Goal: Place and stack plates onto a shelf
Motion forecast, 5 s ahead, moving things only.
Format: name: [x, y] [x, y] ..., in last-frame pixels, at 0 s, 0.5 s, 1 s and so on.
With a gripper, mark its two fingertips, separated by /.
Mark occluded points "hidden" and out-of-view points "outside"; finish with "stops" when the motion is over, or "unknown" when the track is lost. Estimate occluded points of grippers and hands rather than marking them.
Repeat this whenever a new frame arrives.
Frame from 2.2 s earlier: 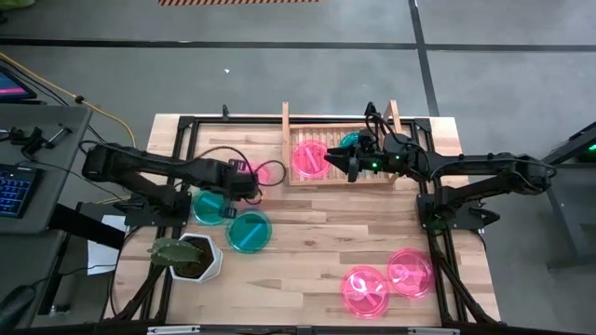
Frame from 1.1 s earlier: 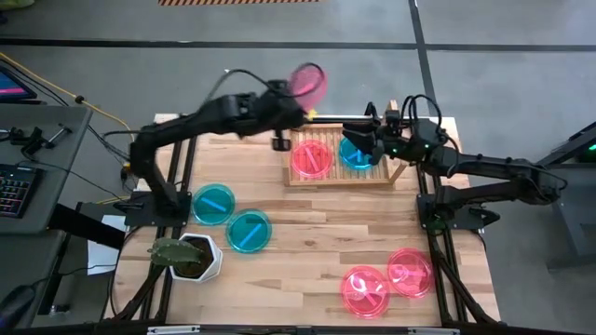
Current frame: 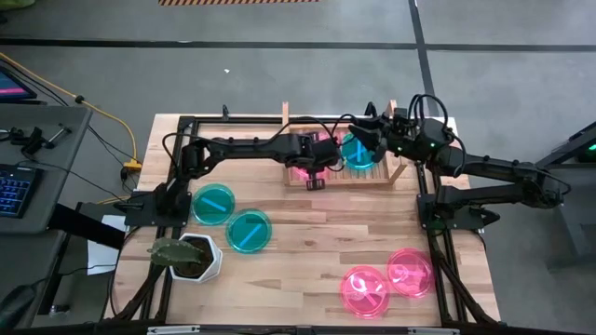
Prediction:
pink plate: [322, 149] [314, 154] stops
robot's left gripper: [319, 164]/[319, 164] [313, 167]/[313, 167] [315, 166]/[315, 166] [313, 163]/[313, 163] [313, 165]/[313, 166] [311, 161]/[312, 167] [311, 156]/[312, 166] [327, 147]/[328, 157] [280, 137]/[280, 147] [270, 135]/[270, 145] [270, 134]/[270, 143]
robot's right gripper: [350, 125]/[351, 119] [347, 129]/[349, 124] [349, 139]/[354, 135] [372, 116]/[377, 113] [381, 114]/[385, 111] [379, 116]/[384, 112] [379, 116]/[384, 113] [376, 123]/[380, 118] [375, 126]/[378, 121] [375, 125]/[378, 121] [320, 181]/[323, 177]

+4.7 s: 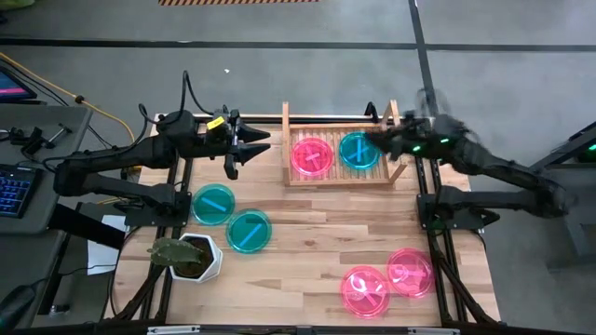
teal plate: [249, 231] [249, 231] [248, 232] [248, 233] [279, 231] [316, 228] [326, 229] [326, 229] [322, 229] [319, 223] [328, 192]
robot's right gripper: [360, 138]/[362, 135] [305, 200]/[309, 197] [276, 219]/[283, 216] [264, 226]/[272, 222] [275, 227]/[275, 226] [330, 215]/[330, 215] [361, 191]/[361, 191] [349, 218]/[354, 218] [337, 231]/[346, 232] [339, 225]/[340, 225] [341, 197]/[341, 197]

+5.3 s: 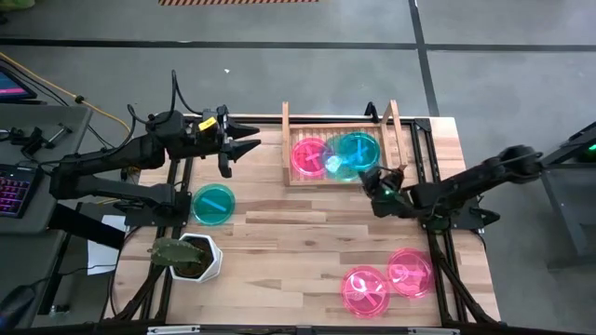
teal plate: [343, 158] [351, 153] [360, 147] [360, 152] stops
robot's right gripper: [358, 172]/[358, 172] [367, 160]/[367, 160] [376, 155]/[376, 155] [378, 160]/[379, 160] [371, 163]/[381, 169] [343, 162]/[355, 162] [312, 167]/[315, 155] [313, 165]/[316, 153] [362, 263]/[363, 253] [370, 270]/[377, 264] [370, 273]/[376, 266]

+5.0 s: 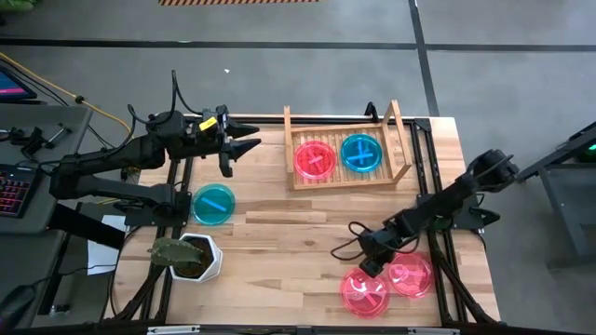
pink plate: [365, 291] [362, 293] [342, 287] [310, 205] [323, 150] [314, 154] stops
robot's left gripper: [259, 130]/[261, 139] [259, 130]/[261, 140] [259, 130]/[261, 140] [259, 130]/[261, 140] [259, 128]/[261, 138] [259, 128]/[261, 137] [259, 128]/[261, 138] [259, 128]/[261, 138] [259, 130]/[261, 139] [259, 134]/[262, 141] [229, 180]/[227, 188]
robot's right gripper: [370, 273]/[376, 266] [371, 272]/[371, 272] [357, 268]/[357, 268] [331, 199]/[331, 199] [350, 147]/[350, 147] [333, 149]/[333, 149] [332, 150]/[333, 150] [328, 148]/[337, 148] [320, 151]/[326, 145] [315, 154]/[319, 146] [315, 154]/[319, 147]

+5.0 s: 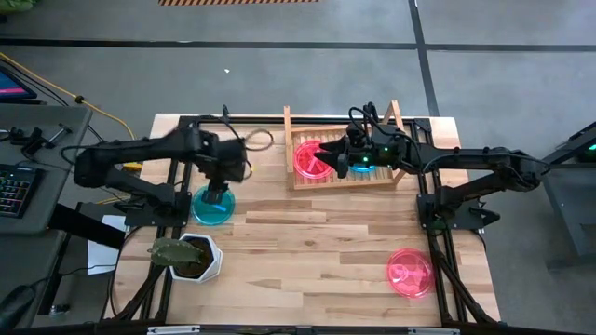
teal plate: [213, 204] [213, 204] [213, 204] [213, 205] [213, 208] [220, 208] [235, 196] [257, 177] [297, 163] [337, 148] [357, 145]
robot's left gripper: [229, 180]/[227, 188] [230, 195]/[227, 200] [239, 193]/[235, 197] [236, 196]/[232, 199] [233, 199]/[229, 202] [236, 197]/[236, 197] [241, 177]/[241, 177] [234, 164]/[234, 164] [258, 156]/[258, 156] [315, 131]/[315, 131] [342, 133]/[342, 133]
robot's right gripper: [315, 154]/[319, 147] [315, 158]/[319, 151] [315, 158]/[320, 151] [316, 161]/[321, 153] [316, 161]/[321, 153] [316, 161]/[321, 153] [316, 161]/[321, 153] [317, 161]/[322, 153] [342, 139]/[345, 131] [364, 112]/[365, 103] [366, 109]/[367, 100]

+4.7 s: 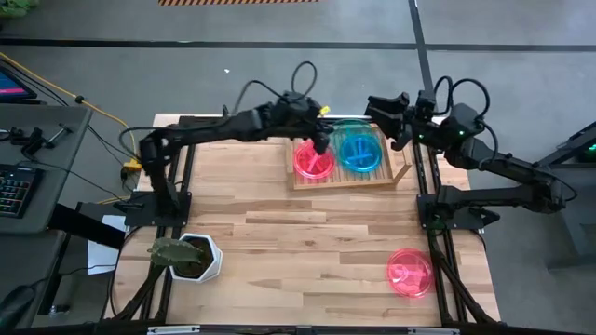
teal plate: [353, 142] [359, 147] [360, 151] stops
robot's left gripper: [332, 130]/[332, 130] [343, 136]/[343, 136] [344, 136]/[344, 137] [343, 126]/[349, 132] [308, 91]/[310, 94] [257, 112]/[257, 112] [248, 112]/[248, 112] stops
robot's right gripper: [368, 108]/[369, 99] [365, 110]/[366, 101] [364, 111]/[365, 103] [363, 112]/[364, 104] [340, 146]/[346, 141] [338, 182]/[339, 182] [343, 172]/[343, 172] [351, 186]/[351, 186] [392, 242]/[394, 240] [412, 259]/[416, 249] [411, 253]/[417, 243]

